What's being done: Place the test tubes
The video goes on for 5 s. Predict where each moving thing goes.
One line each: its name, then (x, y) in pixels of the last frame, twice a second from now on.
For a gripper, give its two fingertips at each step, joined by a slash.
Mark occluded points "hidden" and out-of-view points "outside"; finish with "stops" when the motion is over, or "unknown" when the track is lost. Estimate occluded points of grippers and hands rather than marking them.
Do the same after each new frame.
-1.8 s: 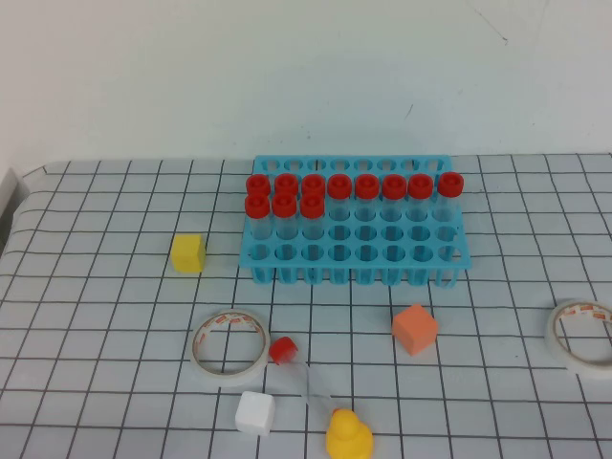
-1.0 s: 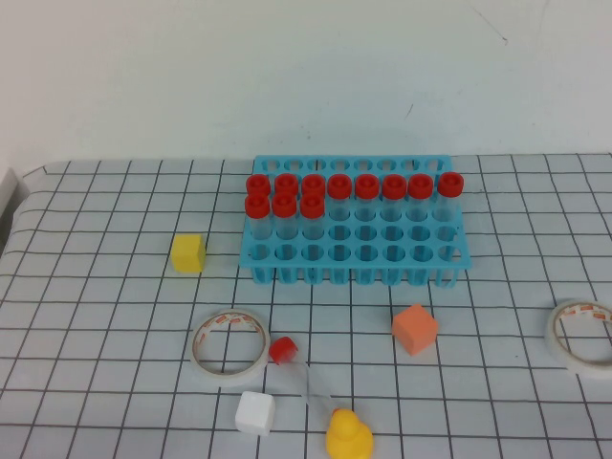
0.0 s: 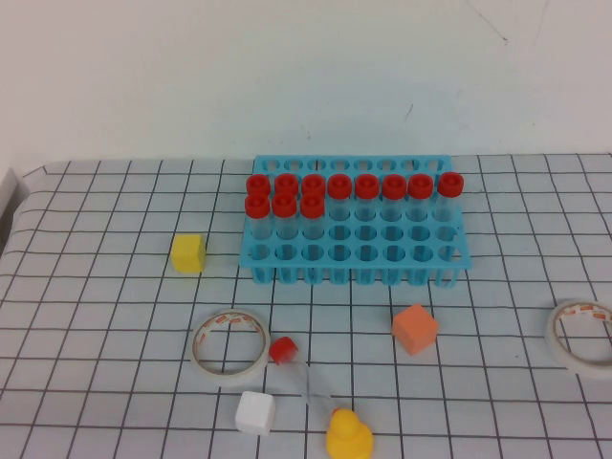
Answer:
clear test tube with red cap: (301, 377) (301, 377) (301, 377) (301, 377) (301, 377) (301, 377) (301, 377) (291, 368) (227, 231) (95, 208) (39, 262)
left gripper: outside outside outside outside outside outside outside outside outside (10, 256)/(0, 258) (44, 256)/(0, 263)
right gripper: outside outside outside (485, 314)/(495, 331) (414, 337)/(408, 355) (321, 368)/(293, 388) (316, 374)/(293, 387) (304, 364)/(289, 374) (251, 244)/(239, 263) (113, 224)/(95, 245) (60, 261)/(39, 307)

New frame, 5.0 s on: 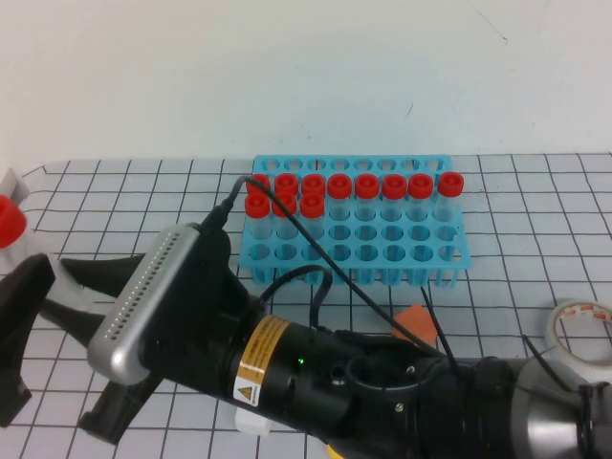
clear test tube with red cap: (39, 262) (27, 285) (18, 303) (20, 297) (26, 229) (152, 172) (274, 149) (333, 147) (336, 189) (335, 193) (335, 196)
left gripper: (44, 256)/(0, 263) (31, 248)/(0, 266) (22, 242)/(0, 268) (20, 238)/(0, 263) (14, 169)/(0, 195) (150, 121)/(119, 125) (286, 108)/(249, 95) (351, 112)/(319, 98) (357, 164)/(328, 149) (356, 168)/(328, 152) (355, 171)/(329, 155)
right gripper: (60, 261)/(39, 307) (49, 279)/(27, 324) (41, 293)/(19, 338) (64, 285)/(39, 340) (270, 267)/(243, 336) outside outside outside outside outside outside

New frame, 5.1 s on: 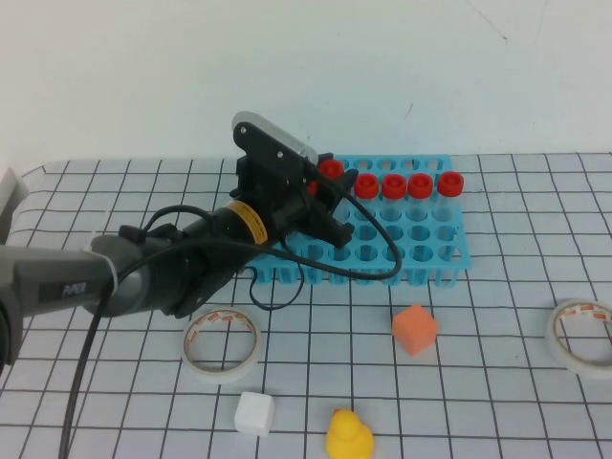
clear test tube with red cap: (335, 197) (335, 207) (336, 216) (337, 224) (339, 226) stops
left gripper: (355, 172)/(329, 156) (358, 179)/(332, 162) (361, 186)/(336, 168) (363, 191)/(338, 173) outside outside outside (12, 295)/(7, 293) (48, 380)/(34, 375) outside outside

